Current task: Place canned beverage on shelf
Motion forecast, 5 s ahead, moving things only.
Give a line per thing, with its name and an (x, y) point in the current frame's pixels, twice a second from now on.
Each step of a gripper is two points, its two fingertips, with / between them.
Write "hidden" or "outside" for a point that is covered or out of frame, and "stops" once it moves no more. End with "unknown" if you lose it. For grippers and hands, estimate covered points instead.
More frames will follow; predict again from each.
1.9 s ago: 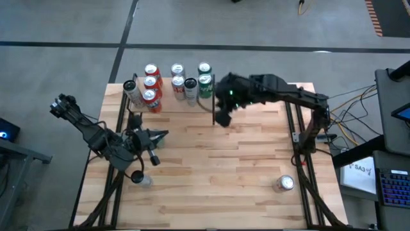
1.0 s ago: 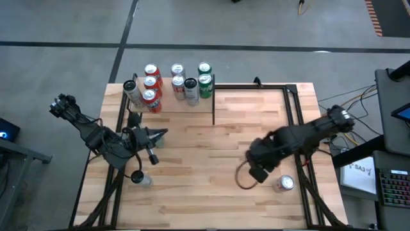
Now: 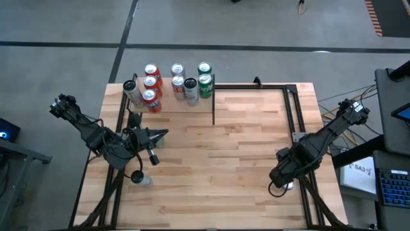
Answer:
silver Diet Coke can: (283, 184) (283, 184) (283, 184) (283, 184) (282, 184) hidden (236, 162) (221, 154) (205, 149) (200, 148) (199, 148)
robot's left gripper: (168, 130)/(168, 130) (168, 130)/(168, 130) (168, 130)/(168, 130) (168, 130)/(168, 130) (168, 130)/(168, 130) (169, 131)/(169, 131) (179, 141)/(180, 146) (188, 142)/(193, 154) (196, 143)/(200, 156) stops
robot's right gripper: (289, 181)/(293, 179) (281, 189)/(293, 181) (280, 188)/(293, 180) (280, 186)/(293, 178) (278, 188)/(290, 180) (276, 186)/(286, 180) (253, 175)/(262, 167) (223, 159)/(229, 147) (209, 155)/(213, 142) (205, 155)/(208, 142) (204, 155)/(208, 142)

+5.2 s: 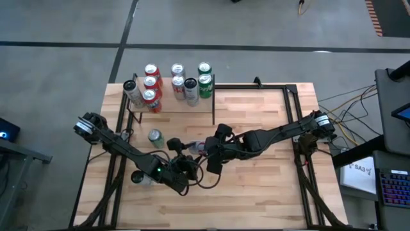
silver Diet Coke can: (199, 148) (199, 147) (197, 146) (195, 145) (195, 142) (184, 142) (172, 141) (173, 140) (174, 138) (174, 135) (180, 126)
robot's left gripper: (196, 142)/(202, 154) (197, 142)/(203, 154) (196, 138)/(203, 151) (196, 137)/(203, 148) (194, 136)/(200, 148) (187, 138)/(191, 153) (175, 132)/(179, 147) (175, 130)/(180, 145) (175, 128)/(181, 143) (173, 123)/(181, 140) (169, 119)/(178, 137)
robot's right gripper: (204, 155)/(208, 142) (204, 156)/(208, 143) (202, 155)/(205, 142) (200, 154)/(204, 141) (201, 153)/(205, 134) (202, 147)/(205, 126) (192, 152)/(195, 130) (179, 151)/(182, 129) (170, 145)/(174, 124) (170, 140)/(173, 125) (176, 131)/(180, 116)

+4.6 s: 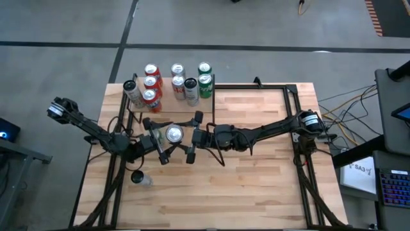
silver Diet Coke can: (174, 135) (181, 124) (183, 116) (178, 115) (173, 112) (173, 109) (176, 105) (177, 104) stops
robot's left gripper: (172, 122)/(181, 140) (167, 118)/(176, 135) (147, 102)/(158, 119) (133, 93)/(146, 109) stops
robot's right gripper: (170, 140)/(173, 125) (178, 129)/(183, 113) (178, 120)/(184, 106) (172, 117)/(178, 106) (164, 113)/(172, 103) (166, 109)/(176, 101) (169, 104)/(179, 97) (170, 103)/(181, 96) stops

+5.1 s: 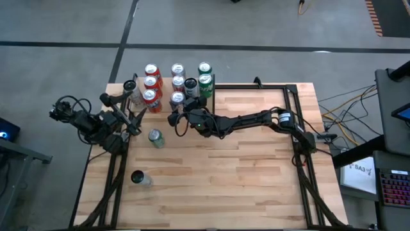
robot's left gripper: (133, 92)/(146, 108) (133, 93)/(147, 108) (133, 93)/(147, 108) (134, 93)/(147, 108) (134, 93)/(147, 108) (134, 93)/(147, 108) (134, 93)/(147, 108) (143, 101)/(154, 117) (161, 122)/(165, 131) (167, 125)/(168, 125) (174, 120)/(174, 120)

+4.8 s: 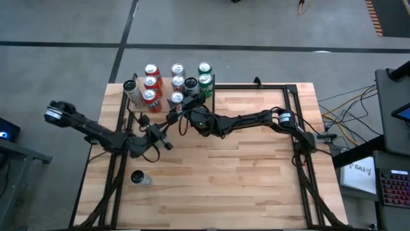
robot's left gripper: (171, 121)/(171, 121) (177, 118)/(177, 118) (178, 114)/(178, 114) (179, 113)/(179, 113) (179, 113)/(179, 113) (179, 113)/(179, 113) (179, 112)/(179, 112) (178, 110)/(178, 110) (179, 114)/(179, 114) (170, 113)/(170, 113) (163, 112)/(163, 112)
robot's right gripper: (169, 99)/(181, 91) (168, 99)/(181, 91) (168, 99)/(181, 91) (168, 99)/(181, 91) (168, 99)/(181, 91) (167, 99)/(180, 90) (167, 99)/(180, 90) (166, 99)/(179, 89) (166, 103)/(179, 91) (176, 106)/(185, 92) (189, 92)/(192, 87)

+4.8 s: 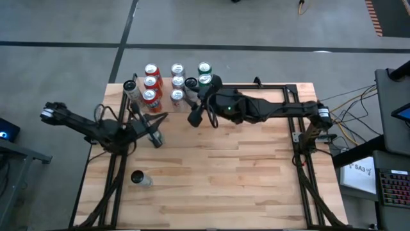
robot's left gripper: (167, 113)/(167, 113) (155, 107)/(155, 107) stops
robot's right gripper: (183, 97)/(189, 89) (200, 86)/(200, 85) (202, 71)/(202, 71) (194, 70)/(194, 70) (194, 76)/(194, 76) (200, 80)/(200, 80) (197, 85)/(197, 85) (199, 81)/(199, 81) (190, 81)/(190, 81) (190, 87)/(190, 87) (190, 78)/(190, 78)

